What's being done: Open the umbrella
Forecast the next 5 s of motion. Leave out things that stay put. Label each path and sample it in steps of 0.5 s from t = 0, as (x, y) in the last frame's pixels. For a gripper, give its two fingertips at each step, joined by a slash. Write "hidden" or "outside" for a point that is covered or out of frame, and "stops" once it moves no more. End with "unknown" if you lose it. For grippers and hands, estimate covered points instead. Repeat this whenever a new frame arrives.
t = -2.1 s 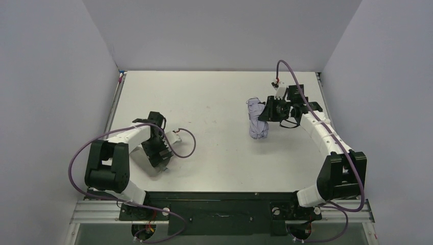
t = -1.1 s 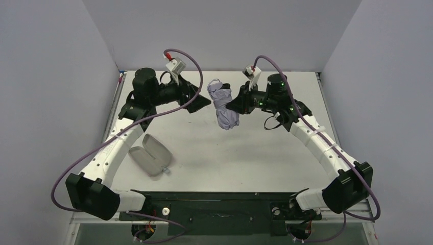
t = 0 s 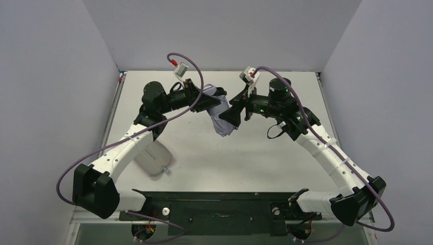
lavender and black folding umbrella: (221, 110) (220, 110) (220, 112) (223, 122) (225, 124) (229, 127) (234, 130) (241, 138) (244, 145) stops
robot's left gripper: (218, 99)/(220, 100) (220, 98)/(220, 101) (208, 85)/(209, 92) (197, 86)/(200, 94) (208, 101)/(208, 103) (206, 100)/(206, 100) (195, 91)/(195, 92) (181, 82)/(181, 83) (189, 89)/(195, 106) (210, 122)/(205, 141) (203, 126)/(198, 135)
robot's right gripper: (219, 115)/(229, 102) (213, 118)/(219, 106) (213, 119)/(214, 115) (216, 127)/(218, 123) (218, 130)/(219, 125) (224, 134)/(226, 129) (236, 140)/(237, 135) (246, 152)/(247, 146) (249, 155)/(249, 150) (246, 154)/(247, 150) (245, 155)/(246, 151)

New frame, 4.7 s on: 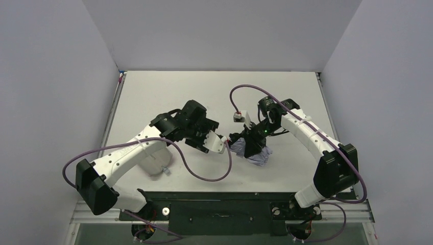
lavender and black folding umbrella: (244, 147) (244, 147) (242, 144) (241, 142) (245, 145) (246, 141) (246, 133) (239, 92) (233, 82) (225, 83) (219, 84)
robot's left gripper: (207, 126)/(202, 140) (200, 125)/(196, 134) (192, 120)/(188, 128) (183, 116)/(181, 124) (170, 114)/(168, 122) (174, 104)/(170, 119) (201, 91)/(201, 115) (190, 90)/(205, 105) (206, 92)/(212, 94) (213, 96)/(215, 97) (214, 100)/(216, 101)
robot's right gripper: (245, 155)/(246, 151) (245, 155)/(246, 150) (247, 155)/(247, 150) (249, 153)/(250, 148) (256, 157)/(257, 153) (256, 153)/(257, 148) (251, 144)/(253, 141) (238, 110)/(241, 109) (229, 95)/(232, 94) (222, 100)/(224, 98) (219, 104)/(221, 102)

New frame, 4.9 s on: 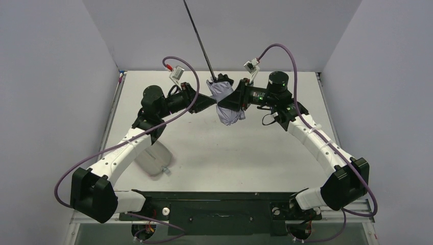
lavender and black folding umbrella: (219, 84) (219, 87) (218, 91) (218, 94) (218, 97) (217, 100) (218, 107) (221, 118) (221, 132) (226, 130) (229, 126)
robot's left gripper: (214, 99)/(216, 100) (215, 103)/(215, 103) (219, 107)/(220, 107) (195, 103)/(202, 101) (195, 85)/(202, 87) (215, 85)/(215, 85) (215, 92)/(216, 93) (228, 106)/(229, 108) (224, 115)/(225, 118) (225, 112)/(226, 114) (232, 97)/(233, 99)
robot's right gripper: (219, 103)/(221, 101) (219, 107)/(221, 106) (218, 111)/(220, 110) (221, 114)/(223, 112) (222, 119)/(224, 116) (222, 124)/(224, 121) (237, 114)/(244, 109) (252, 108)/(261, 104) (256, 108)/(266, 104) (246, 116)/(254, 108) (235, 129)/(239, 125)

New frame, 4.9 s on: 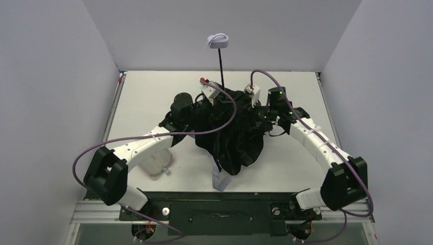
lavender and black folding umbrella: (229, 126) (234, 129) (240, 132) (242, 133) (242, 133) (243, 132) (243, 131) (239, 129) (237, 128) (237, 129) (235, 131)
robot's left gripper: (231, 100)/(233, 102) (229, 98)/(230, 100) (231, 108)/(231, 110) (233, 108)/(234, 110) (234, 107)/(236, 113) (222, 108)/(225, 120) (210, 124)/(210, 138) (198, 109)/(203, 123) (229, 103)/(230, 108) (220, 133)/(221, 135) (212, 140)/(212, 142)
robot's right gripper: (235, 126)/(239, 121) (248, 137)/(252, 131) (240, 95)/(249, 85) (227, 82)/(234, 71) (225, 79)/(226, 77) (231, 75)/(232, 74) (245, 68)/(246, 67) (245, 69)/(246, 67) (240, 69)/(242, 68) (246, 62)/(247, 61) (248, 59)/(249, 58)

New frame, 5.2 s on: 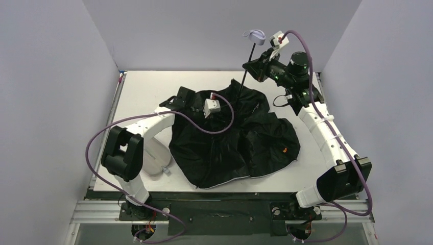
lavender and black folding umbrella: (233, 132) (229, 137) (227, 141) (228, 135) (231, 141) (237, 147) (238, 145) (240, 143) (241, 143) (240, 142) (239, 140)
robot's left gripper: (213, 127)/(214, 130) (242, 119)/(242, 122) (240, 145)/(240, 150) (232, 112)/(235, 123) (229, 97)/(233, 103) (240, 103)/(242, 110) (240, 114)/(242, 122) (249, 106)/(250, 109) (247, 111)/(248, 114) (244, 115)/(246, 118) (244, 115)/(247, 119)
robot's right gripper: (243, 65)/(244, 64) (236, 68)/(237, 68) (240, 60)/(242, 59) (245, 61)/(247, 61) (245, 64)/(246, 63) (247, 67)/(249, 66) (249, 66)/(251, 66) (253, 67)/(254, 66) stops

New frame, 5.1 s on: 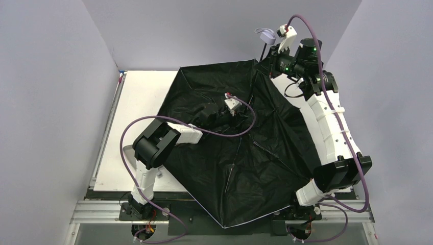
lavender and black folding umbrella: (239, 139) (236, 137) (231, 133) (230, 135) (233, 140) (236, 146) (236, 147) (236, 146) (240, 143) (238, 139) (227, 124)
robot's left gripper: (246, 116)/(247, 118) (248, 116)/(249, 117) (245, 106)/(246, 108) (244, 118)/(245, 120) (239, 120)/(240, 123) (241, 111)/(244, 118) (245, 113)/(248, 121) (248, 118)/(249, 121) (244, 120)/(247, 124) (245, 123)/(246, 125) (233, 104)/(234, 106)
robot's right gripper: (255, 65)/(256, 64) (265, 71)/(269, 69) (264, 90)/(277, 83) (258, 83)/(269, 78) (247, 76)/(248, 75) (245, 80)/(246, 79) (245, 78)/(247, 77) (245, 77)/(247, 76) (245, 76)/(246, 75) (244, 78)/(246, 77) (256, 101)/(272, 90)

